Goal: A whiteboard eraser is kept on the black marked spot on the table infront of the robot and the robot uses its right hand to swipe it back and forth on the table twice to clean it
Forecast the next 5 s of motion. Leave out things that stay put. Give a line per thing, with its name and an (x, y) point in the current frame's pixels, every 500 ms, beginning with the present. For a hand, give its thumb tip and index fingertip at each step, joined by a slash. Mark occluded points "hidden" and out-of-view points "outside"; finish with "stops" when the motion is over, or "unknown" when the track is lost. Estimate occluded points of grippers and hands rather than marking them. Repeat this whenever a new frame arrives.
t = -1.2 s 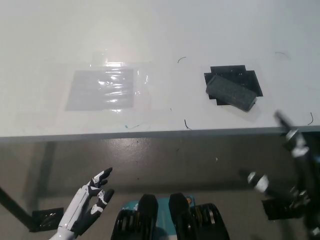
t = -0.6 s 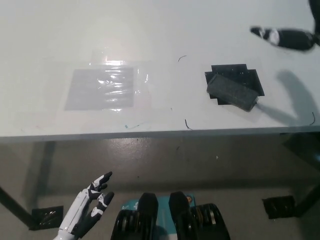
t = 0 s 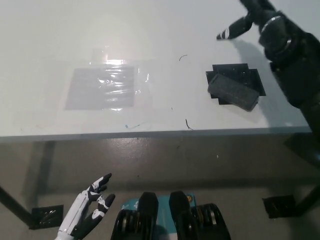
dark whiteboard eraser: (233, 92) (233, 92) (233, 92) (233, 92) (233, 92) (238, 89) (242, 69) (237, 61) (230, 82) (214, 83) (148, 106)
left robot hand: (114, 196)/(110, 175) (110, 201)/(108, 176) (111, 202)/(110, 176) (111, 202)/(110, 176) (111, 203)/(110, 178) (112, 204)/(110, 178) (115, 202)/(113, 175) (117, 198)/(114, 171) (117, 198)/(114, 171) (117, 197)/(115, 170) (118, 194)/(116, 167)
right robot hand: (218, 37)/(227, 0) (226, 52)/(231, 7) (223, 64)/(226, 22) (217, 79)/(217, 44) (231, 103)/(234, 67) (249, 101)/(250, 69) (233, 77)/(251, 61) (230, 71)/(248, 54) (223, 90)/(242, 73) (206, 93)/(224, 69) (132, 108)/(147, 87)

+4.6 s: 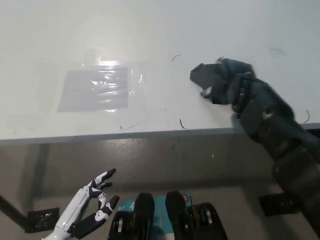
dark whiteboard eraser: (210, 83) (133, 112) (181, 102) (286, 94) hidden (249, 92) (230, 95) (232, 95) (242, 93) (245, 93) (245, 93)
right robot hand: (202, 94)/(220, 67) (114, 112)/(129, 92) (163, 103)/(177, 85) (266, 93)/(286, 76) outside (230, 92)/(254, 74) (209, 95)/(230, 75) (212, 95)/(229, 74) (223, 87)/(240, 59) (206, 31)/(235, 0) (227, 33)/(258, 0)

